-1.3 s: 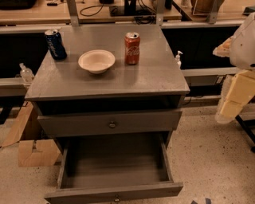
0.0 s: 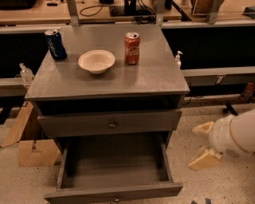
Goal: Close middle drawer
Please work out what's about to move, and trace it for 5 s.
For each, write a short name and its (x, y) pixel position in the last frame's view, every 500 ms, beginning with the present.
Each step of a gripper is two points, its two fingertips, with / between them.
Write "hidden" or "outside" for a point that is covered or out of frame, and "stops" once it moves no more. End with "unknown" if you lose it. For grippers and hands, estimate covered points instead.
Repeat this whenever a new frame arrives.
gray wooden drawer with metal knob: (114, 169) (114, 169) (114, 169) (114, 169) (114, 169) (114, 168) (114, 166) (114, 165) (113, 161) (114, 158) (114, 156)
robot gripper: (193, 130)/(189, 166) (184, 156)/(182, 169) (179, 166)/(178, 171) (178, 168)/(177, 173) outside outside outside (139, 195)/(137, 201) (131, 186)/(129, 192) (129, 181)/(127, 187) (128, 177)/(126, 182)

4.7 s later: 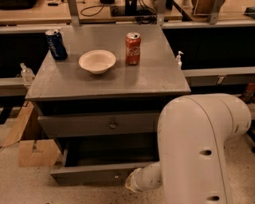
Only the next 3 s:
gray wooden drawer with metal knob: (114, 157) (114, 155) (114, 154) (114, 151) (114, 149) (114, 147) (113, 145)
robot gripper: (128, 180)/(126, 185) (128, 176)/(126, 181) (127, 174)/(126, 179) (129, 169)/(126, 174) (130, 164)/(128, 169) (132, 158)/(129, 164) (133, 153)/(131, 158)

